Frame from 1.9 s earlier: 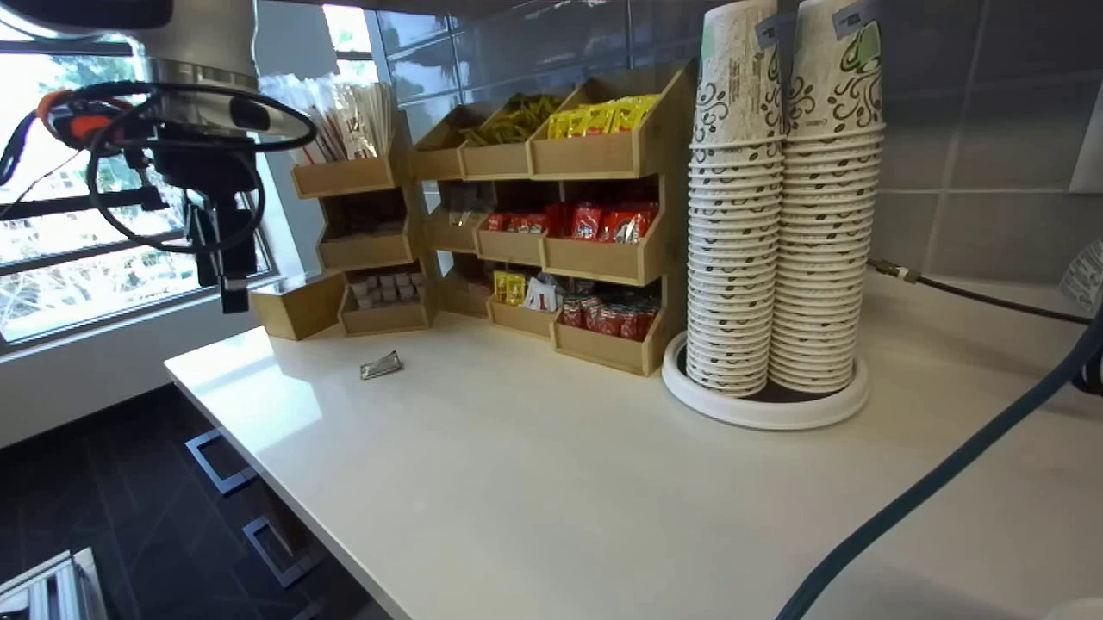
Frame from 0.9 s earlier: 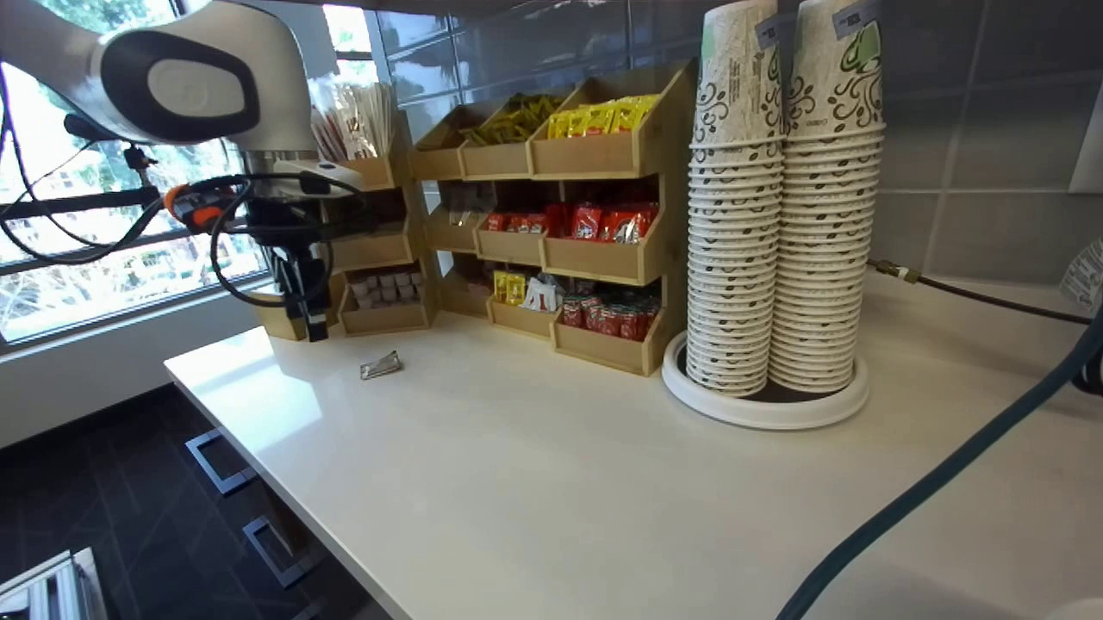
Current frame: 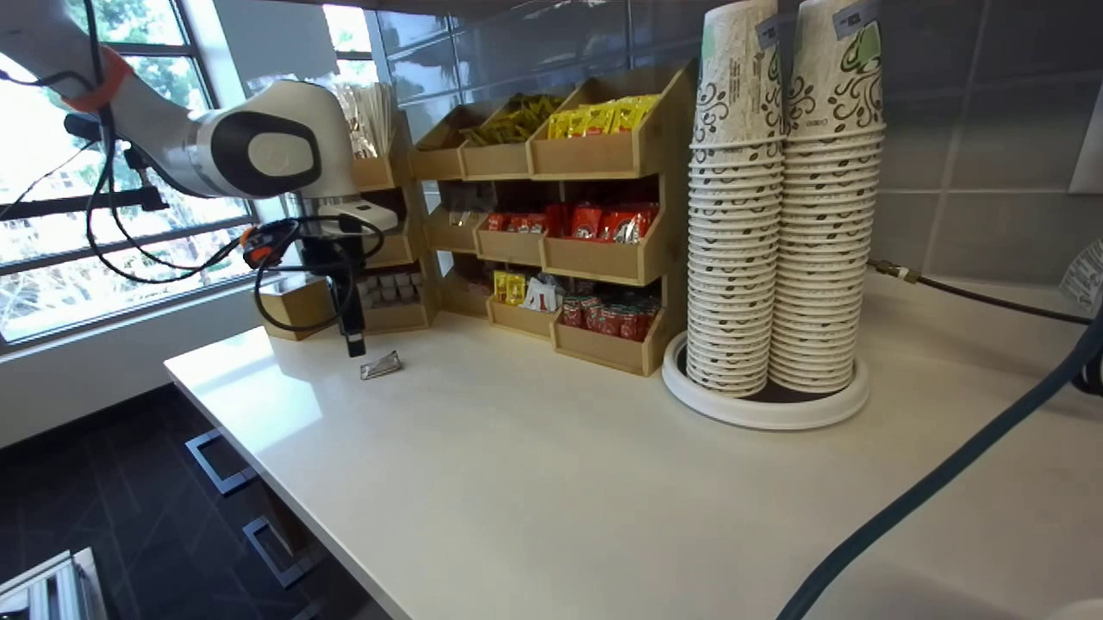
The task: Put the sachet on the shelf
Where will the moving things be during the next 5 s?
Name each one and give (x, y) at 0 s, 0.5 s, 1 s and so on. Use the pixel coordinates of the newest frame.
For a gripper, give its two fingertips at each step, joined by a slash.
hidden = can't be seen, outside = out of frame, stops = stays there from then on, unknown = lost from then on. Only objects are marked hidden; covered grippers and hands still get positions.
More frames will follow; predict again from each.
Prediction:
small brown sachet: (381, 365) (381, 365) (381, 365) (381, 365) (382, 364) (386, 355) (391, 346) (379, 311) (379, 282) (383, 249) (380, 216)
gripper: (357, 355)/(349, 336) (377, 356)/(376, 337) (380, 359)/(380, 344) (381, 362)/(383, 341) (384, 366)/(385, 357) (387, 361)/(387, 361) (389, 331)/(389, 331) (379, 293)/(379, 293) (373, 285)/(373, 284) (383, 233)/(383, 232) (379, 199)/(379, 199)

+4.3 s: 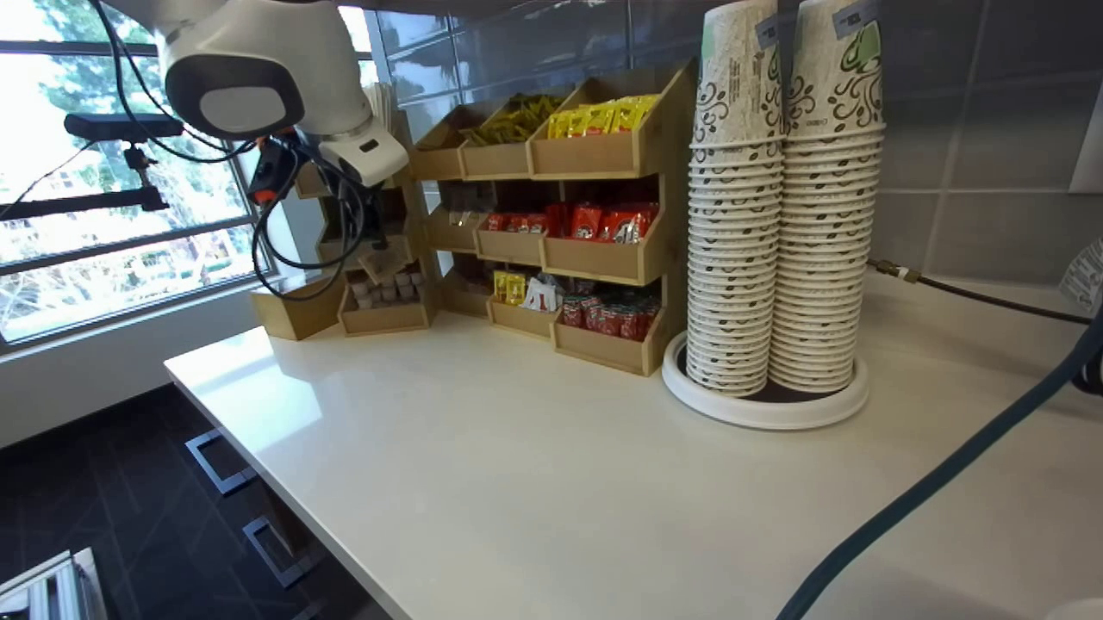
small brown sachet: (384, 260) (381, 227) (377, 207) (372, 207) (374, 207) (376, 227) (386, 227) (399, 211) stops
gripper: (381, 249)/(381, 248) (382, 207)/(382, 207) (370, 192)/(370, 192) (367, 193)/(367, 193) (368, 194)/(368, 193) (374, 224)/(374, 224) (384, 235)/(384, 234) (393, 204)/(393, 204) (391, 201)/(391, 200) (391, 205)/(391, 204) (386, 214)/(386, 213)

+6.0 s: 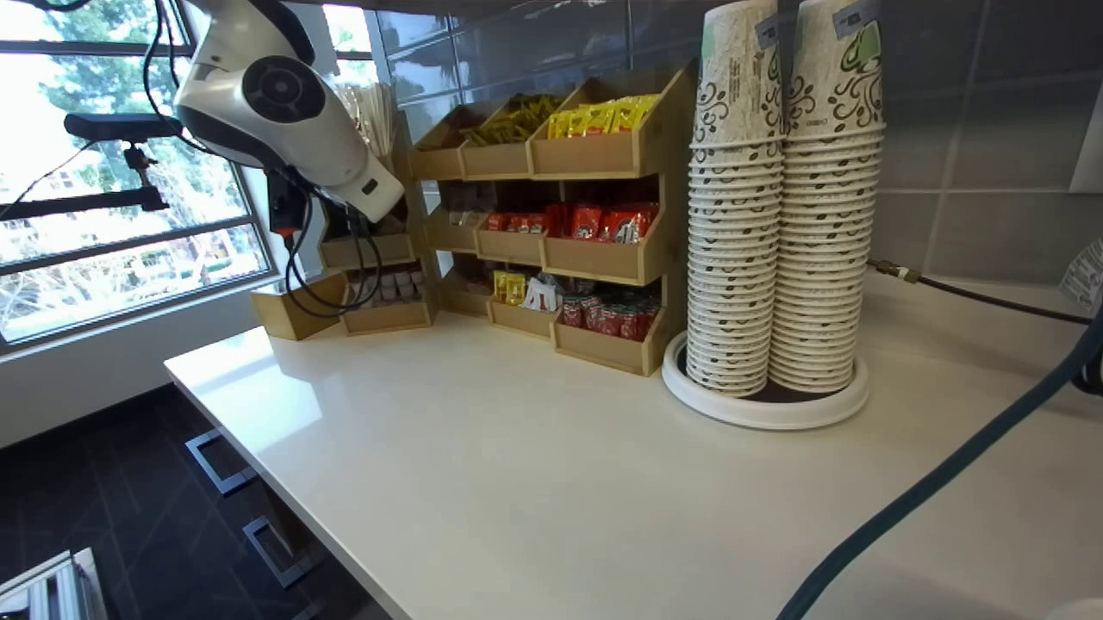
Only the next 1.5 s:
gripper: (378, 225)/(377, 219) (382, 241)/(380, 210) (388, 247)/(381, 202) (378, 234)/(358, 189)

